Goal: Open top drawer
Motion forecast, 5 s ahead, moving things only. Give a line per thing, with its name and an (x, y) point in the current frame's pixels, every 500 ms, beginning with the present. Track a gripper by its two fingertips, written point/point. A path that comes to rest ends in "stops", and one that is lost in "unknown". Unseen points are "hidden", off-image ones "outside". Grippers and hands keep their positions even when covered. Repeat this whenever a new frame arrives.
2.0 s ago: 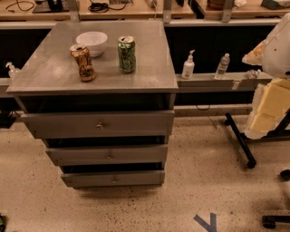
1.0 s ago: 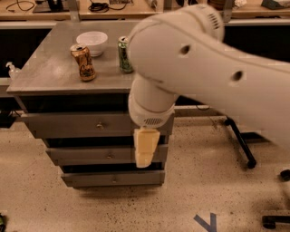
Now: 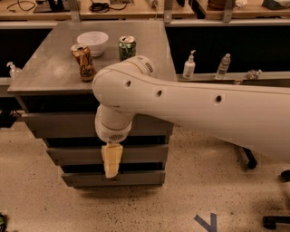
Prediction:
robot gripper with yellow fingers: (108, 117)/(111, 176) (97, 120)/(98, 172) (95, 117)/(94, 164) (99, 111)/(99, 155) (100, 109)/(100, 152) (101, 108)/(101, 152) (112, 114)/(116, 152) (116, 111)/(120, 153) (113, 105)/(116, 146) (108, 105)/(111, 142) (109, 108)/(111, 146)

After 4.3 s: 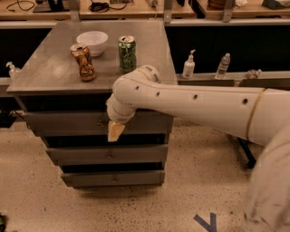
robot gripper with yellow fingers: (107, 103)/(111, 140) (109, 107)/(111, 145) (109, 110)/(111, 145) (109, 113)/(111, 141) (109, 116)/(111, 137) (109, 118)/(111, 132) (110, 121)/(111, 127) (109, 116)/(111, 134) (109, 108)/(112, 145) (119, 112)/(122, 158) (119, 112)/(123, 159)

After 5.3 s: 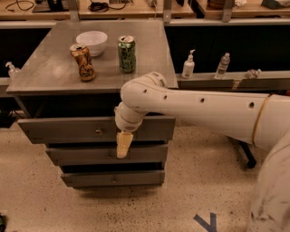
gray top drawer: (98, 121) (98, 121) (97, 124) (96, 128) (95, 132) (95, 132) (95, 132) (95, 132) (95, 132) (94, 134) (93, 138)
robot gripper with yellow fingers: (116, 110)/(121, 157) (116, 114)/(119, 147) (114, 121)/(117, 149) (112, 129)/(115, 155) (109, 137)/(113, 162) (110, 126)/(116, 155) (111, 121)/(115, 131) (112, 121)/(116, 126) (113, 128)/(116, 131) (111, 140)/(114, 143) (110, 146)/(113, 149)

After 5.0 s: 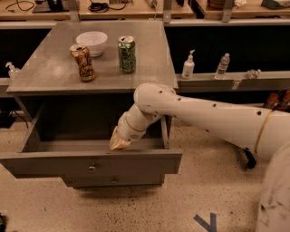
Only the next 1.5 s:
gray top drawer: (93, 138) (93, 140) (92, 143) (92, 144)
robot gripper with yellow fingers: (110, 146)/(113, 149) (112, 149)/(114, 153) (113, 155)/(116, 159) (115, 148)/(118, 151)

